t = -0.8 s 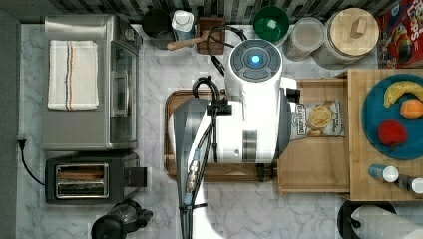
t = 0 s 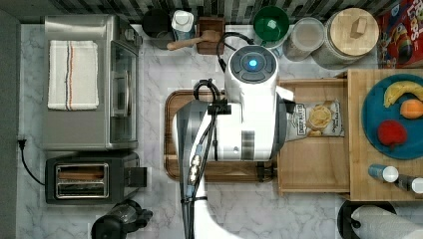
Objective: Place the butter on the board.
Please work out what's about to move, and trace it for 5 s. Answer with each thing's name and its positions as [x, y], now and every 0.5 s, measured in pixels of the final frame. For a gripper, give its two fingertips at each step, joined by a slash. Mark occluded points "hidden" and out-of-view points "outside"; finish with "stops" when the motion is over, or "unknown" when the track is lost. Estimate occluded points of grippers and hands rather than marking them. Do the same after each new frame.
gripper: [245, 123]/[242, 118] [229, 133]/[228, 128] [211, 149]/[211, 144] [201, 153]/[200, 148] [193, 143]/[192, 138] [191, 145]/[190, 140] [193, 158]/[192, 149] [193, 173]/[192, 150] [189, 173]/[189, 146] [187, 166]/[187, 139] [185, 163]/[185, 136]

